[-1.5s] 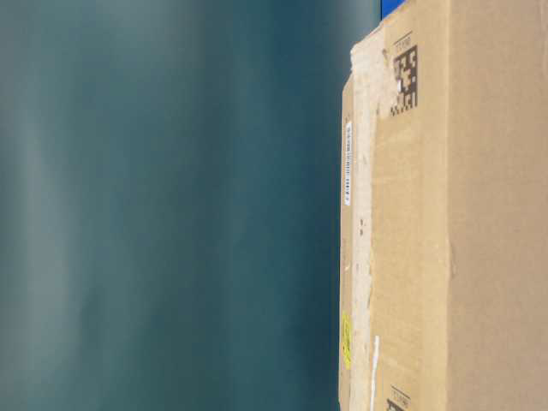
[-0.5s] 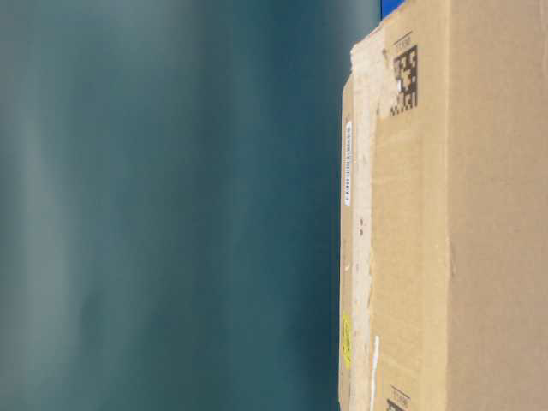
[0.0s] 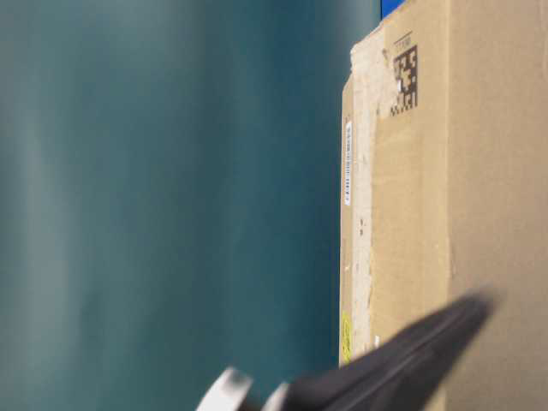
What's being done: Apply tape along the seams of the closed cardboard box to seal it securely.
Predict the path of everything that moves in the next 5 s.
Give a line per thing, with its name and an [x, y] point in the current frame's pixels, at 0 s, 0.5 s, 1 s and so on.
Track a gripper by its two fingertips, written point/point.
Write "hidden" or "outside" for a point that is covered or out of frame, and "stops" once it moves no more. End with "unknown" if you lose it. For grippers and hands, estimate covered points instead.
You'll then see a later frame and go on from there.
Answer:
strip of brown tape: hidden hidden hidden hidden [470, 120] [396, 152] [322, 183] [334, 213] [351, 231] [354, 234] [357, 236]
left gripper: [486, 293]/[495, 303] [515, 239]/[519, 260] [543, 185]/[544, 217] [476, 174]/[482, 212] [390, 172]/[402, 214] [334, 195]/[345, 223] [279, 218]/[289, 231] [307, 250]/[315, 265] [337, 272]/[342, 290] [345, 276]/[349, 296] [348, 278]/[352, 298]
right gripper: outside outside outside outside outside outside outside outside outside [110, 85]/[119, 85] [191, 175]/[202, 175]

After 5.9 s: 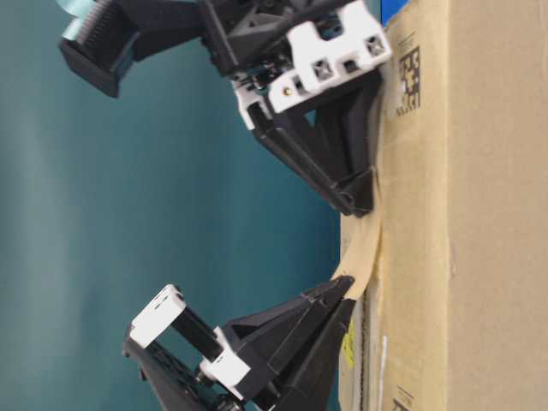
strip of brown tape: [365, 241] [366, 246] [367, 251] [369, 256] [371, 262] [373, 268] [374, 269] [368, 267] [363, 266] [364, 266] [372, 267]
left gripper: [351, 278]/[355, 300] [340, 269]/[361, 307] [330, 259]/[367, 315] [322, 253]/[372, 322] [328, 262]/[372, 328] [333, 271]/[372, 334] [309, 285]/[353, 339] [225, 294]/[276, 329] [223, 276]/[235, 282] [325, 250]/[336, 256] [354, 282]/[364, 288]
right gripper: [349, 213]/[366, 213] [351, 214]/[367, 214] [353, 214]/[368, 214] [355, 214]/[370, 215] [357, 215]/[372, 215] [360, 215]/[375, 216] [352, 213]/[366, 213] [304, 211]/[314, 210] [249, 245]/[258, 244] [314, 287]/[324, 290] [349, 272]/[358, 275]

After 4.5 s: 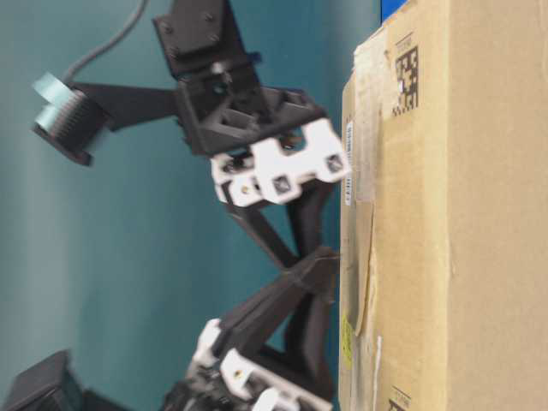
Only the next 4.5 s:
strip of brown tape: [364, 266] [372, 267] [377, 267] [379, 267] [380, 267] [382, 267] [388, 267] [387, 267] [373, 267] [372, 267]
left gripper: [327, 249]/[337, 255] [355, 282]/[364, 288] [368, 308]/[378, 314] [367, 307]/[378, 312] [372, 279]/[384, 285] [378, 270]/[390, 277] [381, 317]/[394, 323] [375, 339]/[387, 344] [345, 404]/[355, 408] outside
right gripper: [315, 288]/[325, 291] [350, 272]/[359, 274] [372, 241]/[380, 241] [370, 224]/[379, 224] [360, 265]/[371, 267] [357, 295]/[368, 297] [375, 278]/[384, 278] [375, 232]/[384, 230] [324, 173]/[334, 173] outside

